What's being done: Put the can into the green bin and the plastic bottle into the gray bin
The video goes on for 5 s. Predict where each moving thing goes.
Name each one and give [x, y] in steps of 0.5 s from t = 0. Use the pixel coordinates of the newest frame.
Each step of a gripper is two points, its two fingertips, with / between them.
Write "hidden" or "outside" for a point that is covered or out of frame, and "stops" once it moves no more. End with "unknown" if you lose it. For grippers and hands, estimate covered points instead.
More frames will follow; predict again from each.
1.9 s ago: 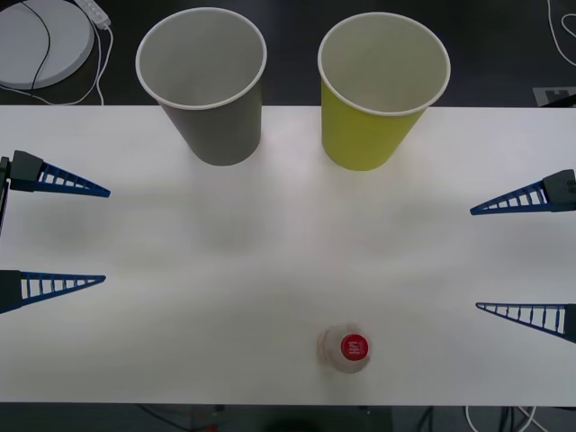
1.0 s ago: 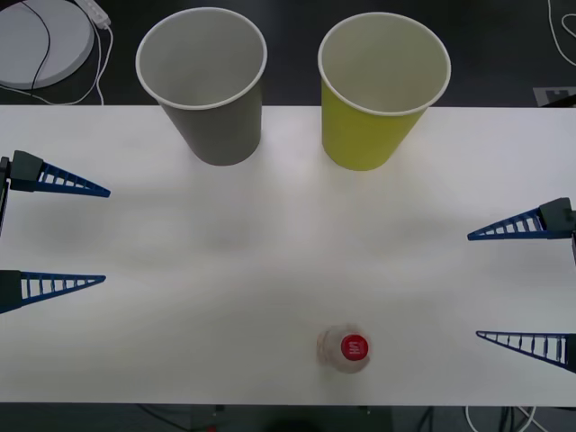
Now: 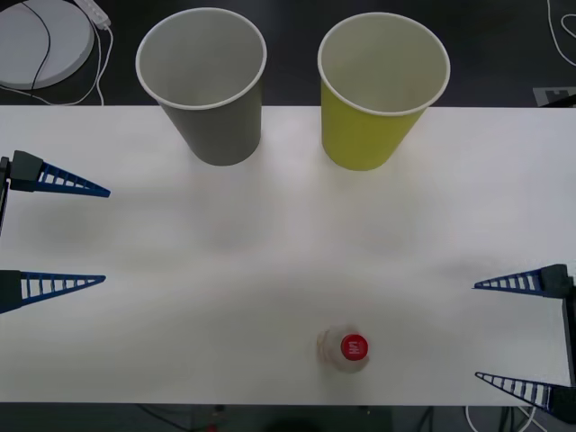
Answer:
clear plastic bottle with red cap: [345, 348] [345, 348] [345, 348] [345, 348] [345, 348] [345, 348] [345, 348] [345, 348] [348, 348] [359, 342] [391, 327]
robot's right gripper: [479, 373]/[477, 291] [455, 377]/[453, 298] [423, 380]/[421, 305] [395, 390]/[392, 315] [370, 386]/[369, 313] [346, 388]/[345, 315] [330, 392]/[328, 318] [322, 380]/[321, 323] [321, 361]/[321, 342] [332, 354]/[332, 335] [360, 335]/[361, 315]

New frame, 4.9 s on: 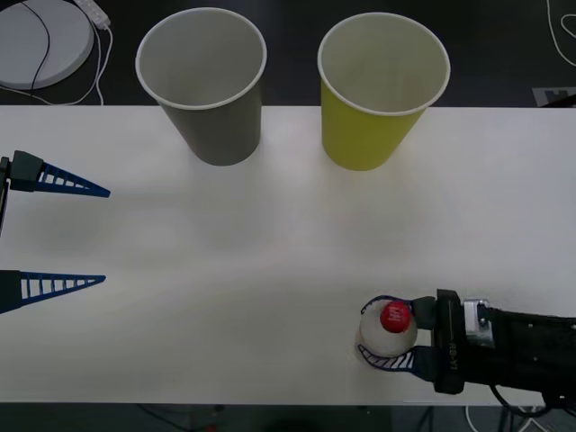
clear plastic bottle with red cap: [387, 331] [415, 296] [432, 272] [424, 251] [412, 217] [399, 182] [376, 121] [365, 86] [347, 54] [327, 23] [311, 6]
robot's right gripper: [356, 340]/[358, 320] [384, 299]/[386, 280] [397, 272]/[401, 253] [382, 252]/[388, 233] [365, 226]/[374, 207] [355, 184]/[363, 167] [334, 127]/[343, 111] [321, 90]/[329, 75] [305, 51]/[313, 36] [284, 17]/[294, 3] outside

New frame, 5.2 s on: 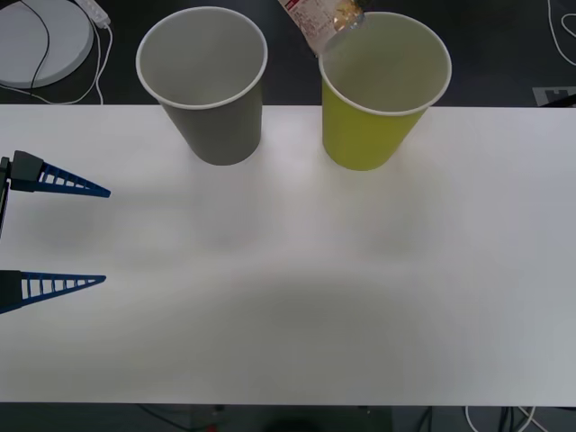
clear plastic bottle with red cap: [305, 3] [280, 2] [252, 2] [223, 2] [217, 31] [216, 67] [218, 98] [230, 93] [231, 85] stops
robot's right gripper: outside outside outside outside outside outside outside outside outside [200, 15]/outside [243, 86]/[274, 26]

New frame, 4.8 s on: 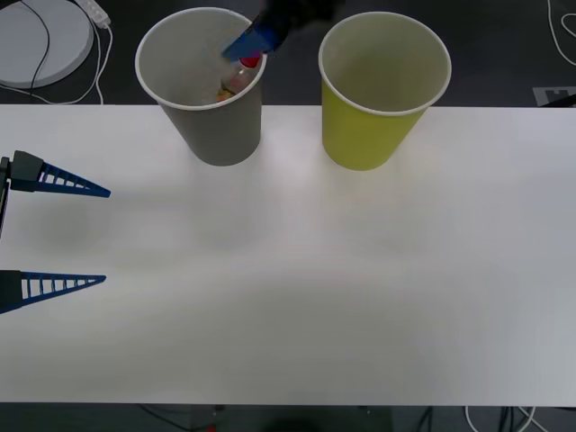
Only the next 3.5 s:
robot's right gripper: [229, 56]/[264, 2] [261, 131]/[289, 64] [280, 192]/[304, 112] [323, 231]/[340, 143] [380, 258]/[384, 166] [432, 281]/[425, 187] [466, 288]/[451, 196] [479, 292]/[461, 200]

